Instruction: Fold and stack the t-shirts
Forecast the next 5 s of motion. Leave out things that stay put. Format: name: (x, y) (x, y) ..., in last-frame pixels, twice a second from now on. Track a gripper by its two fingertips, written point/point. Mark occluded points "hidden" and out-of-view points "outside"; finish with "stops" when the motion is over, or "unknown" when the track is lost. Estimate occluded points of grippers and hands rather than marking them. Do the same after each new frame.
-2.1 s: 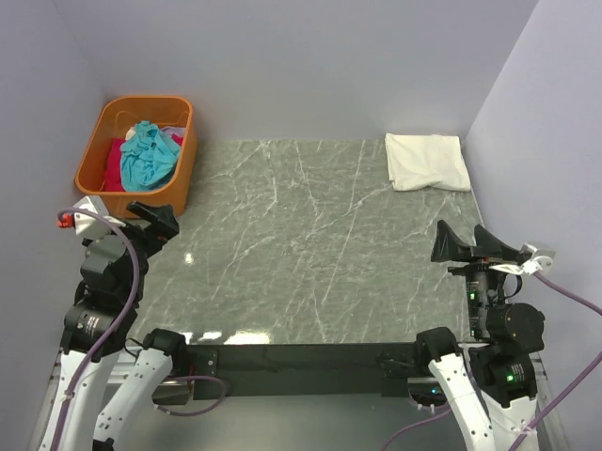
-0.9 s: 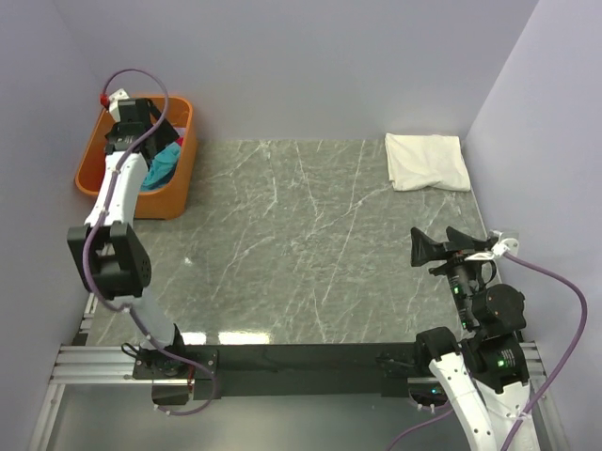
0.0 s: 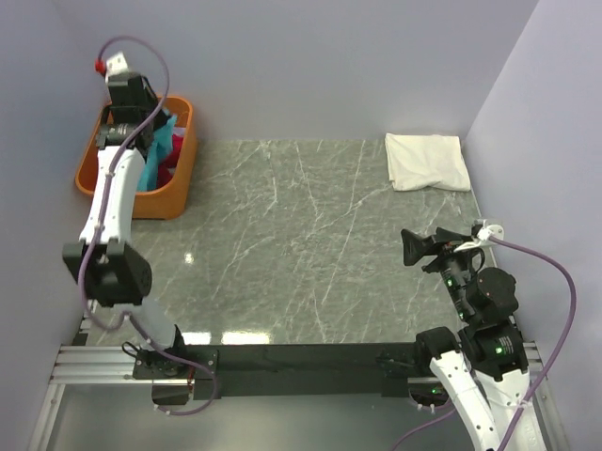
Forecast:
turquoise t-shirt: (153, 150) (268, 127) (304, 287) (298, 296) (303, 289) (332, 248) (351, 239) (356, 238) (350, 239) (339, 241) (322, 246)
robot's left gripper: (161, 112)/(161, 112) (248, 79)/(248, 79) (242, 186)/(265, 182) (229, 239)/(256, 234) (221, 257)/(248, 250) (221, 258)/(247, 251) (230, 253)/(256, 247) (257, 238)/(281, 235) (266, 231)/(266, 231) (222, 206)/(222, 206) (228, 203)/(232, 203)
robot's right gripper: (403, 228)/(434, 227) (408, 221)/(440, 220) (379, 228)/(405, 228) (341, 278)/(361, 276) (326, 291)/(334, 288) (372, 210)/(377, 210) (331, 254)/(343, 250) (323, 279)/(335, 271) (330, 275)/(330, 275) (348, 261)/(348, 261) (341, 268)/(341, 268)

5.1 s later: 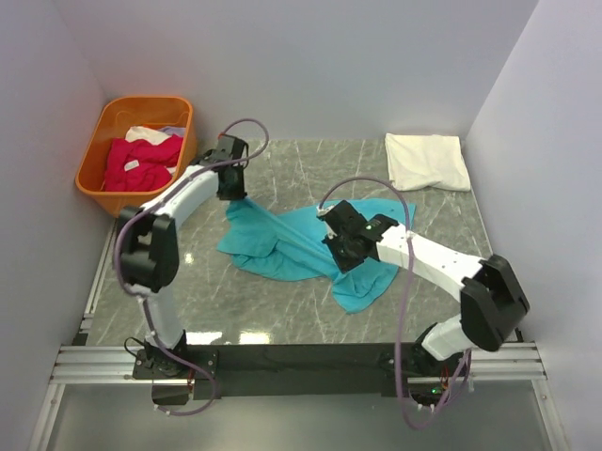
turquoise t-shirt: (320, 247) (320, 247) (320, 247) (320, 247) (319, 247) (317, 246) (313, 244) (298, 238) (298, 235) stops
robot's left gripper: (233, 199)/(240, 198) (218, 214)/(239, 208) (220, 240)/(231, 237) (221, 243)/(236, 239) (233, 238)/(233, 238) (207, 211)/(207, 211) (190, 216)/(190, 216) (176, 218)/(176, 218) (181, 216)/(181, 216) (182, 218)/(182, 218) (171, 218)/(171, 218)
robot's right gripper: (343, 267)/(343, 267) (351, 256)/(351, 256) (350, 258)/(350, 258) (350, 259)/(350, 259) (350, 260)/(350, 260) (347, 264)/(359, 261) (365, 275)/(379, 276) (351, 233)/(364, 235) (363, 231)/(375, 234) (371, 258)/(382, 261) (390, 251)/(390, 251)

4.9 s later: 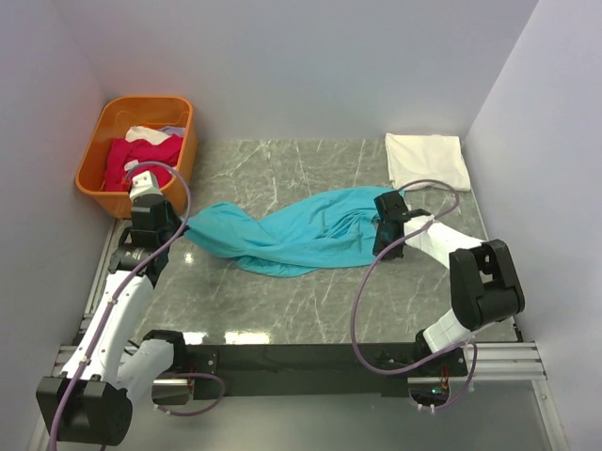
turquoise t-shirt: (299, 232) (299, 234) (299, 234) (299, 234) (299, 234) (299, 234) (295, 229) (269, 202) (264, 161) (277, 241) (288, 283)
robot's left gripper: (177, 218)/(177, 218) (162, 217)/(162, 217) (163, 216)/(163, 216) (163, 216)/(163, 216) (163, 216)/(163, 216) (163, 216)/(163, 216) (164, 217)/(164, 217) (135, 113)/(135, 113) (14, 119)/(14, 119) (81, 114)/(81, 114) (199, 172)/(199, 172)
robot's right gripper: (381, 258)/(381, 258) (398, 244)/(410, 248) (367, 261)/(377, 264) (359, 278)/(371, 279) (358, 286)/(369, 284) (358, 280)/(367, 277) (366, 271)/(366, 271) (413, 157)/(413, 157) (512, 142)/(512, 142) (451, 160)/(451, 160) (391, 203)/(391, 203)

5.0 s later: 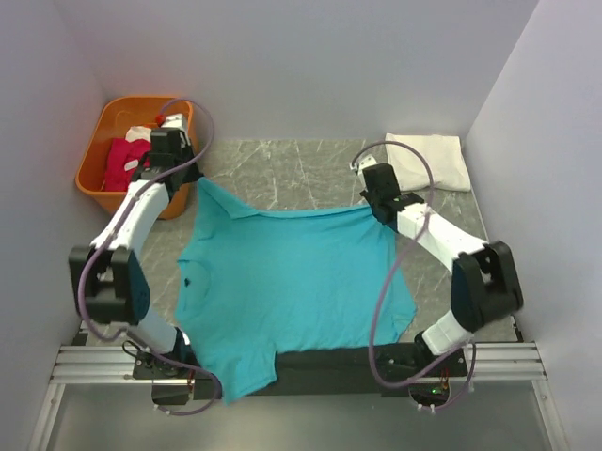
turquoise t-shirt: (287, 285) (293, 264) (293, 263) (295, 269) (296, 274) stops
robot's left gripper: (197, 170)/(197, 170) (206, 156)/(206, 156) (199, 176)/(199, 176) (203, 220)/(203, 220) (210, 239)/(210, 239) (196, 254)/(213, 234) (202, 237)/(225, 226) (204, 235)/(227, 227) (201, 233)/(224, 226) (200, 232)/(223, 225) (197, 231)/(219, 224)
robot's right gripper: (392, 203)/(392, 203) (392, 183)/(392, 183) (400, 182)/(400, 182) (403, 190)/(403, 190) (403, 204)/(403, 204) (396, 220)/(414, 220) (401, 274)/(413, 278) (400, 283)/(406, 286) (401, 290)/(408, 293) (408, 293)/(408, 293) (428, 304)/(428, 304)

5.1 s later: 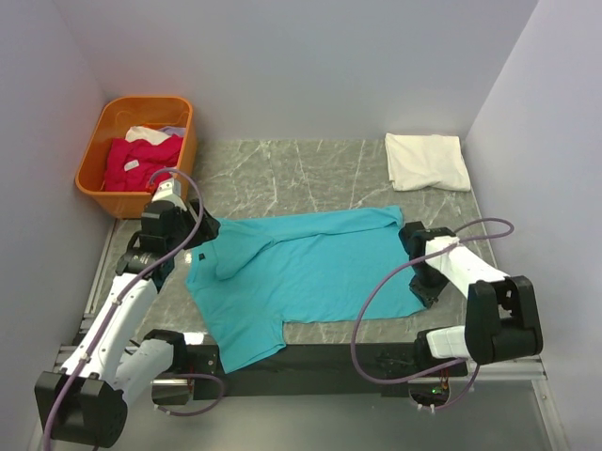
robot's left gripper: (197, 230)/(218, 223) (195, 231)/(216, 223) (197, 235)/(221, 225) (204, 256)/(222, 241) (210, 261)/(226, 248) (221, 260)/(225, 257) (219, 249)/(219, 249) (213, 248)/(213, 248) (209, 246)/(209, 246) (208, 263)/(209, 263) (201, 264)/(214, 253)
robot's right gripper: (430, 306)/(430, 306) (422, 285)/(432, 295) (387, 215)/(398, 229) (383, 210)/(390, 225) (388, 212)/(394, 225) (391, 216)/(397, 227) (395, 221)/(395, 221) (398, 222)/(398, 222) (399, 225)/(399, 225) (399, 228)/(404, 234) (400, 227)/(408, 236)

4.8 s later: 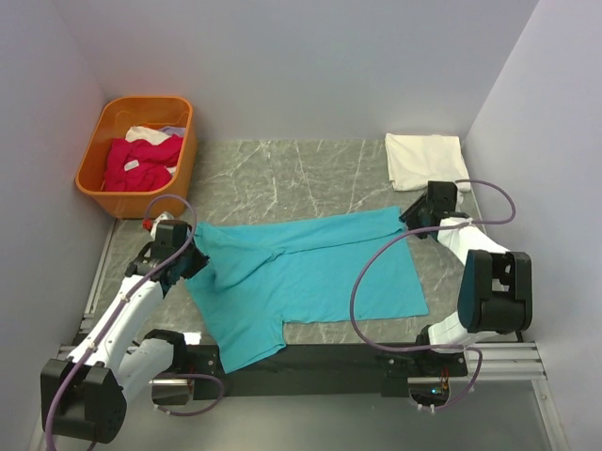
robot's left gripper: (206, 261)/(206, 261) (204, 267)/(220, 255) (210, 265)/(218, 260) (212, 263)/(215, 261) (209, 266)/(220, 258) (219, 268)/(222, 267) (214, 259)/(214, 259) (205, 257)/(205, 257) (201, 260)/(208, 256) (195, 241)/(212, 231) (201, 227)/(211, 221)
robot's right gripper: (402, 219)/(410, 227) (402, 225)/(409, 235) (401, 225)/(404, 231) (409, 225)/(410, 226) (404, 228)/(411, 233) (385, 236)/(392, 240) (392, 238)/(398, 244) (395, 238)/(401, 244) (398, 238)/(404, 244) (401, 210)/(407, 215) (401, 207)/(407, 212)

